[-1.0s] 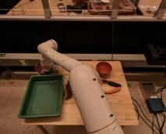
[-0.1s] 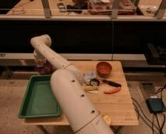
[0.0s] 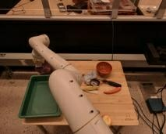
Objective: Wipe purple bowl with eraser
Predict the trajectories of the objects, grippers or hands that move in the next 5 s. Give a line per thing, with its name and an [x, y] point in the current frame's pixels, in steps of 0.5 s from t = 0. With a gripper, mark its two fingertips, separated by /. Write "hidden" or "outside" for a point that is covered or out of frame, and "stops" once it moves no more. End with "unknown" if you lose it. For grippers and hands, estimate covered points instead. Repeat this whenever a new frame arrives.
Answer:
eraser: [39, 67] [40, 70] [43, 70] [46, 69] [45, 66] [43, 66] [39, 68] [40, 72] [44, 71] [45, 69] [45, 67]
robot's right gripper: [38, 61]/[37, 61] [37, 63]/[36, 63] [42, 66]/[41, 66] [45, 66]/[44, 66] [47, 62]/[46, 62] [41, 62]/[40, 62] [38, 63]/[37, 63] [38, 67]/[37, 67] [42, 67]/[41, 67] [44, 65]/[43, 65] [44, 63]/[43, 63]

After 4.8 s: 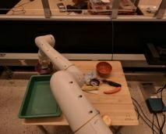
eraser: [45, 67] [45, 67] [42, 69] [40, 70] [44, 70] [46, 68] [43, 67] [42, 68] [45, 70] [47, 70] [45, 68]
robot's right gripper: [44, 63]/[43, 63] [44, 63]/[43, 63] [38, 63]/[37, 63] [38, 64]/[37, 64] [43, 65]/[42, 65] [44, 63]/[43, 63] [42, 62]/[41, 62] [39, 63]/[38, 63] [42, 66]/[41, 66] [45, 65]/[44, 65] [44, 62]/[43, 62]

